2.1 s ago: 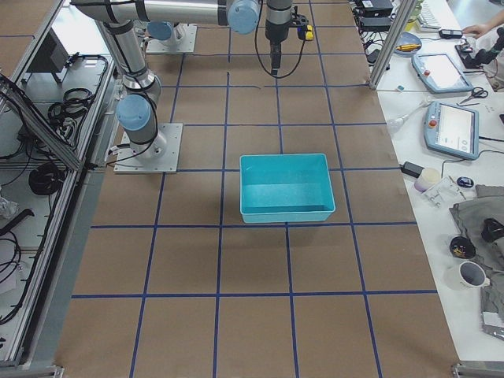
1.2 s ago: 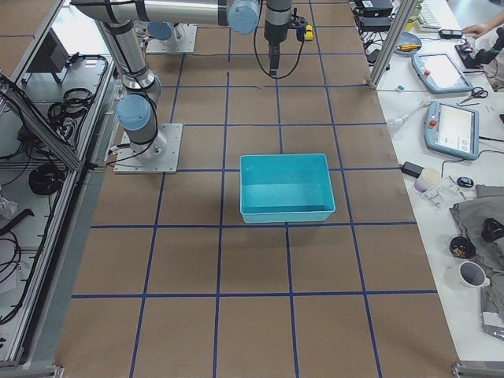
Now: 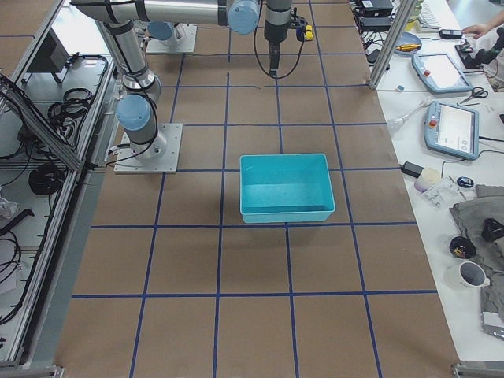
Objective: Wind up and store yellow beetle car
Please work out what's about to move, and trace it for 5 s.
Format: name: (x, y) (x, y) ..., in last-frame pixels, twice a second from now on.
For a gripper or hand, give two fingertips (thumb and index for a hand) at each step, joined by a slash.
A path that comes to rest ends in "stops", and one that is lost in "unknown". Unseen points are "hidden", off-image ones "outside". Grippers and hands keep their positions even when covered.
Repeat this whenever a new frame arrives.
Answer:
robot's left gripper: outside outside outside outside (299, 9)/(285, 13) (301, 20)/(286, 22) (315, 22)/(300, 23) (314, 28)/(300, 28) (316, 29)/(301, 28) (318, 30)/(304, 29) (317, 32)/(304, 31)

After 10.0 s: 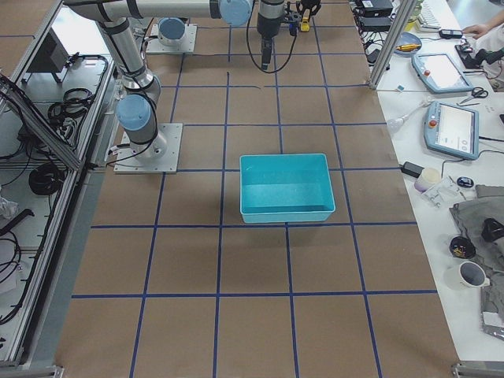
yellow beetle toy car: (305, 24) (304, 24) (304, 23) (304, 23) (304, 24) (305, 30) (306, 45) (309, 69) (312, 94) (314, 113) (314, 113)
robot's left gripper: (309, 26)/(303, 25) (309, 26)/(303, 25) (309, 25)/(303, 25) (308, 24)/(302, 23) (308, 24)/(302, 23) (312, 22)/(299, 21) (313, 21)/(298, 20) (313, 21)/(298, 20) (311, 17)/(296, 17) (301, 6)/(288, 10) outside/(280, 6)

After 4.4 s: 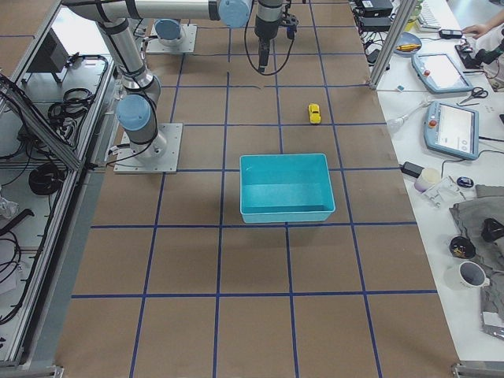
robot's left gripper: (304, 8)/(290, 11) outside/(282, 8) outside outside stops
robot's right gripper: (261, 56)/(261, 72) (262, 56)/(261, 72) (262, 56)/(261, 72) (261, 56)/(261, 71) (262, 55)/(262, 71) (263, 55)/(263, 71) (262, 55)/(262, 71) (262, 55)/(262, 71) (263, 55)/(263, 71) (263, 55)/(263, 71) (280, 59)/(284, 75)

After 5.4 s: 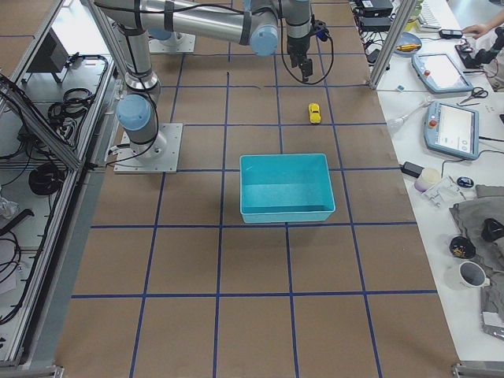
yellow beetle toy car: (314, 113) (314, 113) (314, 113) (314, 113) (314, 113) (314, 111) (315, 107) (315, 103) (315, 119) (310, 146) (300, 171)
robot's right gripper: (295, 68)/(305, 82) (308, 79)/(324, 88) (310, 91)/(328, 95) (307, 100)/(325, 103) (304, 107)/(323, 110) (306, 110)/(323, 113) (311, 112)/(320, 114) (312, 103)/(322, 105) (311, 115)/(322, 117) (305, 152)/(317, 153) (293, 174)/(305, 175)

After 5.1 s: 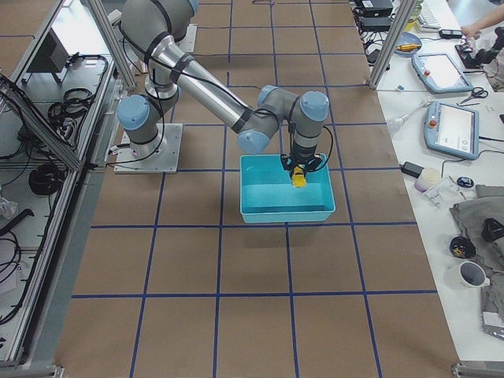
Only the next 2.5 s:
yellow beetle toy car: (298, 176) (289, 183) (281, 190) stops
human hand: (468, 38)/(461, 33) (447, 23)/(442, 19) (429, 10)/(425, 6) (450, 17)/(446, 13) (471, 24)/(466, 21) (485, 29)/(480, 26)
robot's right gripper: (291, 176)/(303, 176) (278, 185)/(290, 186) (274, 186)/(290, 188) (278, 174)/(300, 179) (270, 145)/(287, 160) (277, 97)/(281, 114)

